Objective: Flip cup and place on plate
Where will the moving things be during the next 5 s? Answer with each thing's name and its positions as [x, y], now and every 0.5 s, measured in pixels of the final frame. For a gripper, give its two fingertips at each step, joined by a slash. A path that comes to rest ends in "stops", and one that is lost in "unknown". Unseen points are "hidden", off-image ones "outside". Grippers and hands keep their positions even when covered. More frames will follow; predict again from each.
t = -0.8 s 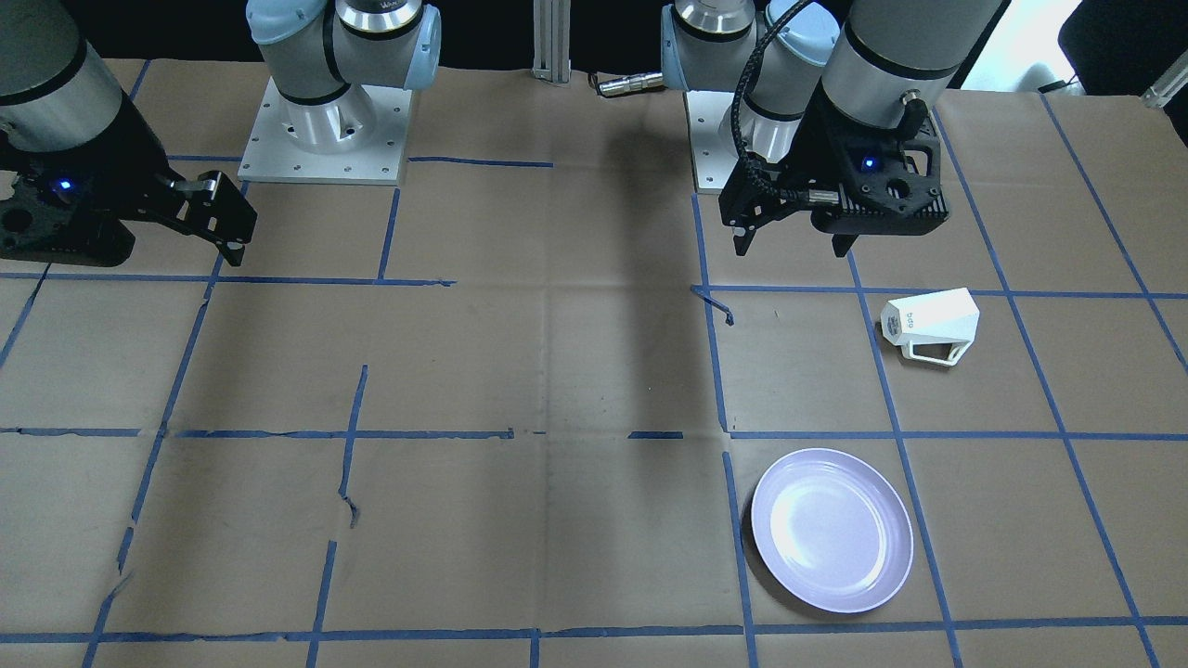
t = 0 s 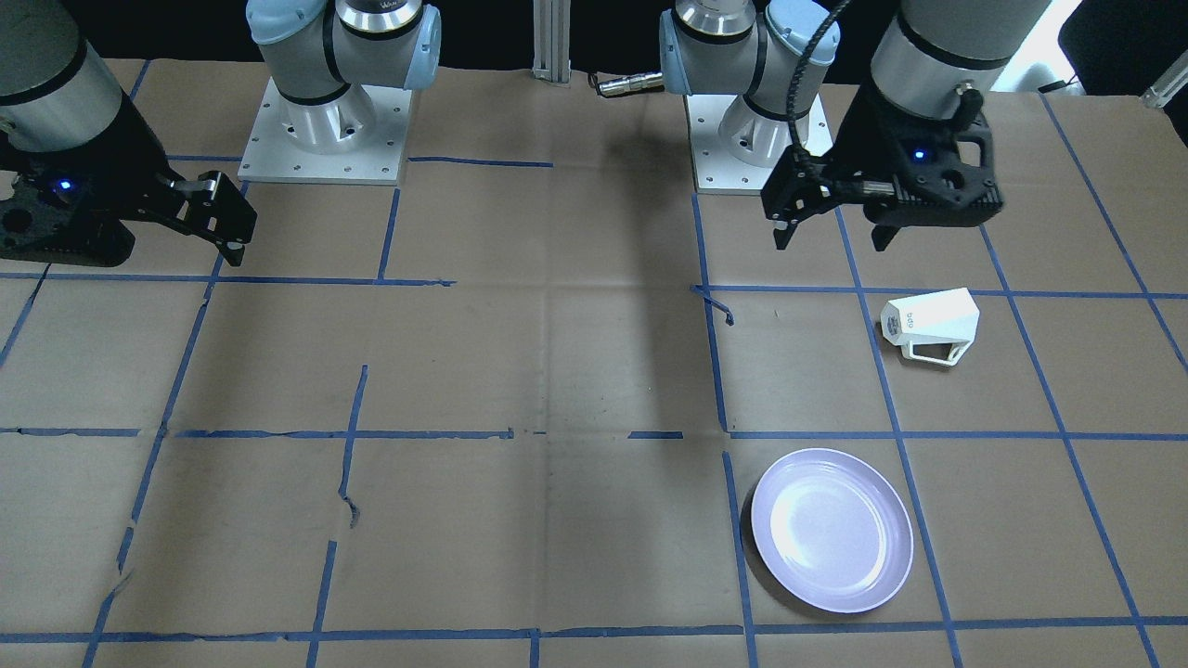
white faceted cup: [932, 325] [932, 325] [932, 325] [932, 325] [932, 325] [932, 325] [937, 323] [960, 316] [982, 309] [990, 303] [985, 296]
robot's left gripper: [870, 246]/[781, 245] [1010, 246]/[925, 243] [1121, 249]/[1050, 236] [1076, 278]/[1037, 253] [1023, 310]/[1012, 278] [975, 328]/[979, 293] [956, 326]/[968, 290] [949, 320]/[954, 306] [974, 309]/[975, 306] [1039, 267]/[1038, 265] [1017, 254]/[1014, 252]

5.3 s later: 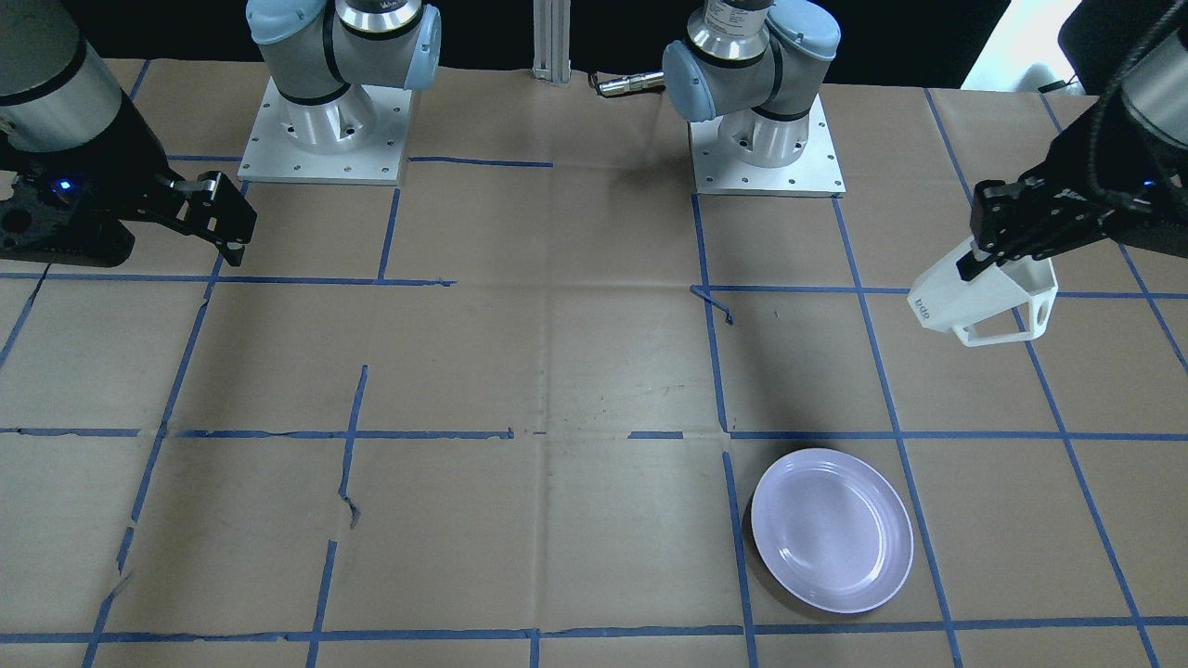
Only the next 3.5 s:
white faceted cup: [982, 293] [946, 396] [911, 499] [885, 507] [859, 511] [834, 515] stops
robot's left gripper: [961, 279]/[957, 278] [875, 384]/[870, 383] [883, 478]/[878, 477] [844, 495]/[839, 495] [815, 503]/[811, 503] [816, 508]/[806, 507] [861, 519]/[793, 511] [892, 437]/[806, 427]

